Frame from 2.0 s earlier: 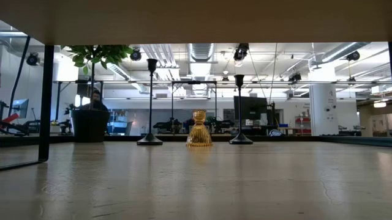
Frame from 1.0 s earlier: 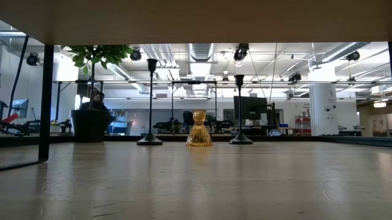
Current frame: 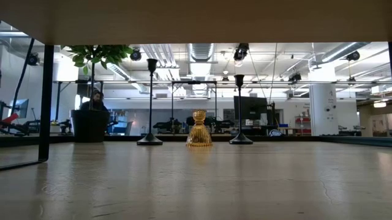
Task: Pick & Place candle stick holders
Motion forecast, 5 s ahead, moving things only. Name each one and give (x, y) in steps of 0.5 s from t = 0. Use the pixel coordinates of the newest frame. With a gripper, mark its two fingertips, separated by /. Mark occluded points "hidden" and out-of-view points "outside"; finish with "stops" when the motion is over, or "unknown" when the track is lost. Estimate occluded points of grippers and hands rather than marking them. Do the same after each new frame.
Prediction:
black robot gripper: outside outside (189, 52)/(190, 54) (207, 78)/(206, 80) (205, 99)/(207, 100) (205, 104)/(206, 105) (205, 109)/(206, 111) (203, 117)/(204, 119) (199, 120)/(201, 121) outside outside

